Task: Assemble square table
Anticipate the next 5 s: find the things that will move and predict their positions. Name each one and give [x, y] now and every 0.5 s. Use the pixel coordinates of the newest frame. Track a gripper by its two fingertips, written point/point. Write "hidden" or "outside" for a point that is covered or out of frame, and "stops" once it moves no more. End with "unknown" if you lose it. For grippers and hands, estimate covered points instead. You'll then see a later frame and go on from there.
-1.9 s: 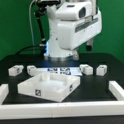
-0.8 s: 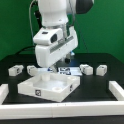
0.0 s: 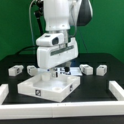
white square tabletop: [50, 86] [50, 86] [48, 86] [48, 86] [61, 87] [68, 88] [76, 89] [86, 90] [90, 91] [91, 92] [92, 93]
gripper: [56, 77]/[66, 72] [57, 82]/[67, 77] [61, 80]/[63, 79] [62, 80]/[63, 79] [71, 79]/[71, 79] [72, 79]/[73, 79] [85, 82]/[85, 82] [87, 83]/[86, 82] [90, 84]/[90, 84] [90, 85]/[90, 84] [90, 85]/[90, 84]

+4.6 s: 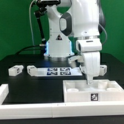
gripper: [90, 85]/[90, 84] [91, 86]/[89, 84] [92, 87]/[88, 83] [91, 87]/[88, 83] [102, 72]/[104, 68] [99, 71]/[109, 67] [94, 68]/[110, 66] [94, 66]/[111, 65] [97, 66]/[113, 66] [95, 63]/[109, 65] [94, 65]/[110, 65]

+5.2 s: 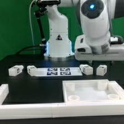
white table leg: [102, 70] [102, 70] [102, 70] [102, 70] [102, 70] [102, 70] [102, 70] [101, 68] [98, 59] [96, 51] [94, 49]
gripper: [95, 64]/[111, 64] [95, 64]/[111, 65] [96, 65]/[111, 66] [98, 66]/[113, 67] [97, 67]/[112, 68] [97, 69]/[112, 71] [101, 69]/[107, 70] [101, 69]/[107, 70] [94, 53]/[101, 53] [95, 53]/[103, 53] [89, 45]/[98, 44]

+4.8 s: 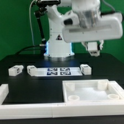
white table leg: [94, 49] [95, 48] [98, 48] [98, 49] [96, 51] [106, 58] [109, 67] [110, 75] [112, 77] [114, 80] [115, 82]
gripper: [91, 49]/[98, 49] [91, 46]/[100, 45] [94, 49]/[103, 47] [96, 49]/[105, 48] [91, 52]/[102, 51] [101, 58]/[111, 56] [106, 69]/[116, 68] [106, 77]/[116, 76] [106, 80]/[116, 79] [108, 83]/[118, 81] [111, 84]/[121, 83]

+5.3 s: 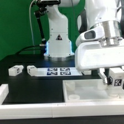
white table leg: [115, 83] [114, 85] [114, 85] [114, 85] [114, 85] [114, 85] [114, 85] [113, 85] [113, 84] [115, 84] [116, 84]
gripper: [110, 84]/[120, 83] [105, 85]/outside [104, 85]/outside [100, 82]/[123, 80] [102, 82]/outside [103, 83]/outside [104, 82]/outside [109, 81]/[121, 80] [107, 80]/[116, 82] [116, 78]/[121, 80] [116, 77]/[122, 80]

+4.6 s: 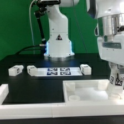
white table leg: [116, 84] [116, 84] [116, 84] [116, 84] [116, 84] [114, 84] [112, 84] [112, 84] [112, 84] [113, 85] [114, 85]
gripper: [117, 78]/[121, 80] [115, 77]/outside [112, 78]/outside [109, 80]/outside [113, 80]/outside [108, 82]/[115, 85] [109, 82]/[110, 85] [112, 79]/outside [106, 81]/outside [103, 82]/outside [109, 82]/[119, 83]

